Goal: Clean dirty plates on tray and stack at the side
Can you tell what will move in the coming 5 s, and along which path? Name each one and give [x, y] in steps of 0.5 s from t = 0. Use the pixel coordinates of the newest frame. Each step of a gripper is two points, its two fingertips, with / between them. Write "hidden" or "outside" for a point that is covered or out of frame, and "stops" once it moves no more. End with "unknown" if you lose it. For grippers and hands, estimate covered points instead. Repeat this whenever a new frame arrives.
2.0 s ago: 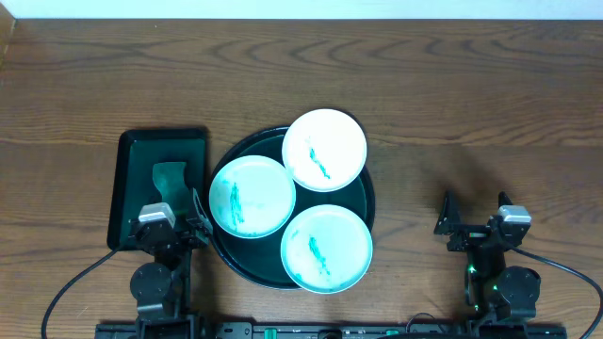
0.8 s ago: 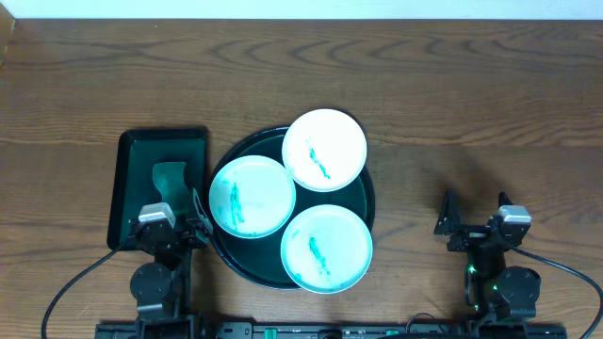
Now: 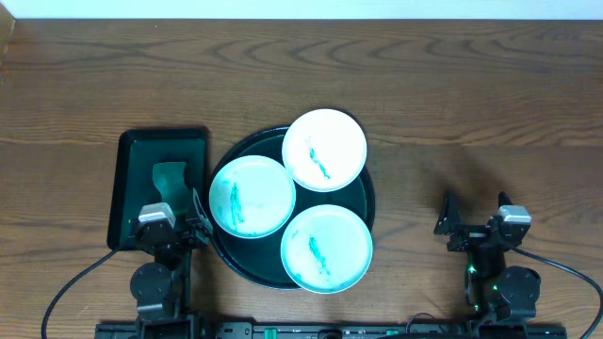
robot's left gripper: [157, 196]/[193, 191] [157, 196]/[193, 191] [157, 196]/[193, 191] [157, 196]/[193, 190] [157, 196]/[193, 190] [155, 194]/[192, 188] [153, 175]/[191, 170] [155, 161]/[193, 157] [162, 154]/[199, 150] [167, 149]/[203, 146] [141, 166]/[178, 155]
robot's right gripper: [448, 190]/[498, 193] [448, 190]/[498, 193] [448, 190]/[498, 193] [448, 189]/[498, 190] [451, 185]/[505, 185] [465, 174]/[525, 173] [466, 154]/[526, 154] [452, 146]/[509, 143] [423, 135]/[471, 128] [394, 123]/[427, 118] [309, 163]/[326, 161]

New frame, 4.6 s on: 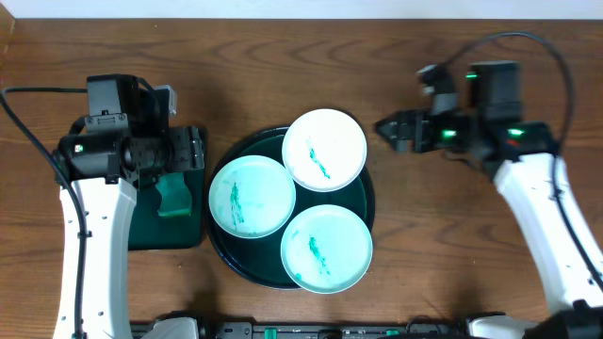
green sponge: [171, 188] [171, 188] [171, 188] [171, 188] [171, 188] [172, 189] [178, 191] [198, 195] [219, 199] [243, 201] [249, 204]
robot's left gripper: [167, 148]/[203, 145] [137, 171]/[174, 159] [140, 183]/[174, 171] [139, 181]/[173, 169] [130, 181]/[160, 170] [152, 188]/[177, 180] [176, 189]/[178, 188] [172, 166]/[174, 165] [223, 185]/[226, 184] [235, 198]/[237, 197] [265, 196]/[267, 196]
robot's right gripper: [376, 126]/[406, 122] [304, 170]/[320, 168] [291, 192]/[302, 190] [288, 192]/[297, 190] stops

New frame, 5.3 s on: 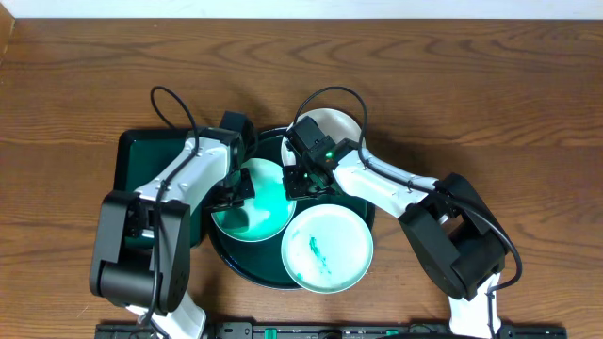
green sponge: [235, 209] [250, 196] [261, 204] [262, 203] [240, 196] [253, 201] [259, 204] [261, 205] [258, 202] [231, 186] [205, 170]
robot's left gripper: [228, 207]/[231, 207] [255, 192]/[257, 192] [258, 194]/[260, 193] [275, 203]/[277, 202] [229, 195]/[232, 195] [266, 207]/[268, 207] [235, 198]/[237, 197] [271, 209]/[273, 209] [261, 202]/[263, 202] [218, 191]/[221, 191] [215, 158]/[218, 158]

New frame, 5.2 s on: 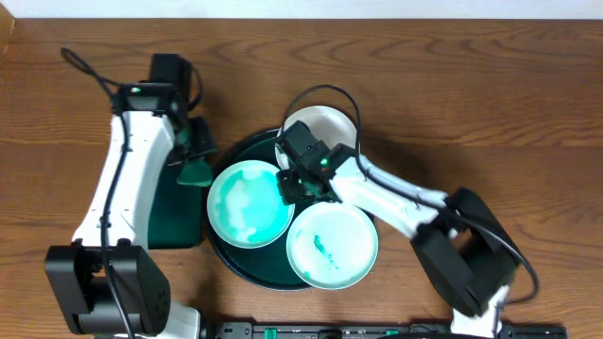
mint green plate: [251, 203] [257, 180] [269, 148] [280, 136] [288, 140] [304, 143] [413, 134] [450, 162] [449, 175] stops
robot's right gripper: [290, 189]/[290, 189] [291, 162]/[291, 162] [305, 145]/[305, 145] [308, 136]/[308, 136] [303, 156]/[303, 156] [318, 142]/[318, 142] [471, 130]/[471, 130] [495, 178]/[495, 178] [471, 184]/[488, 194] [409, 162]/[430, 164] [365, 188]/[379, 188]

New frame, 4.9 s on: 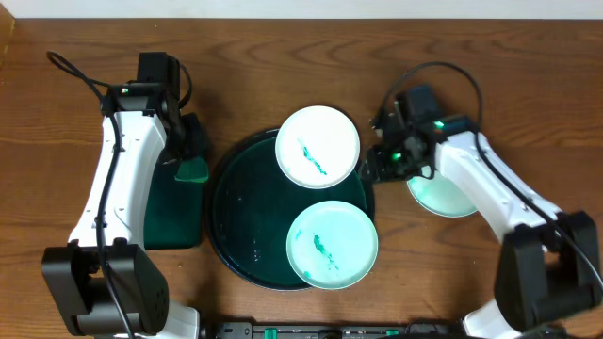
green sponge: [190, 160] [191, 160] [191, 160] [191, 161] [195, 164] [210, 175] [244, 209] [258, 215] [257, 218] [246, 215] [264, 210]
mint green plate: [332, 245] [332, 245] [331, 245] [283, 236] [267, 222] [263, 215] [262, 215] [262, 215] [259, 216] stops
robot's left gripper: [186, 152]/[189, 151] [186, 152]/[189, 151] [186, 152]/[189, 151] [187, 153]/[189, 152] [192, 157]/[195, 156] [204, 165]/[207, 164] [246, 207]/[248, 206] [266, 209]/[268, 208] [250, 217]/[252, 217] [255, 204]/[257, 204] [254, 202]/[257, 201]
robot's right gripper: [362, 177]/[376, 176] [361, 210]/[375, 208] [367, 225]/[370, 224] [320, 211]/[320, 211] [309, 208]/[309, 208] [303, 206]/[303, 206] stops

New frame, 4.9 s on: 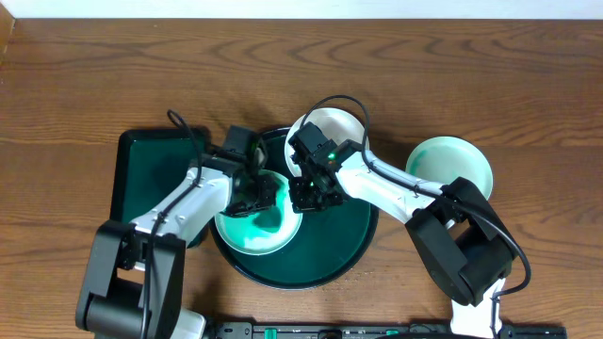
green sponge: [264, 209] [264, 212] [264, 216] [262, 220] [249, 226] [264, 226] [258, 211] [224, 190] [196, 169] stops
mint green plate: [258, 212] [259, 213] [260, 213] [261, 215] [262, 219] [262, 221] [259, 211] [259, 211] [259, 215] [284, 188] [301, 158]
white plate: [327, 149] [325, 148] [322, 147] [319, 146] [310, 144] stops
robot's left gripper: [265, 203]/[267, 203] [225, 215]/[227, 214] [260, 226]/[262, 226] [267, 211]/[269, 210] [244, 222]/[246, 222] [274, 226]/[276, 226] [254, 210]/[257, 210] [220, 182]/[222, 182] [190, 161]/[193, 160] stops
robot's right gripper: [300, 207]/[300, 207] [300, 207]/[300, 207] [301, 207]/[301, 207] [302, 206]/[302, 206] [301, 206]/[301, 206] [301, 206]/[301, 206] [301, 205]/[301, 205] [301, 205]/[301, 205] [299, 197]/[299, 197] [317, 165]/[317, 165] [317, 151]/[317, 151]

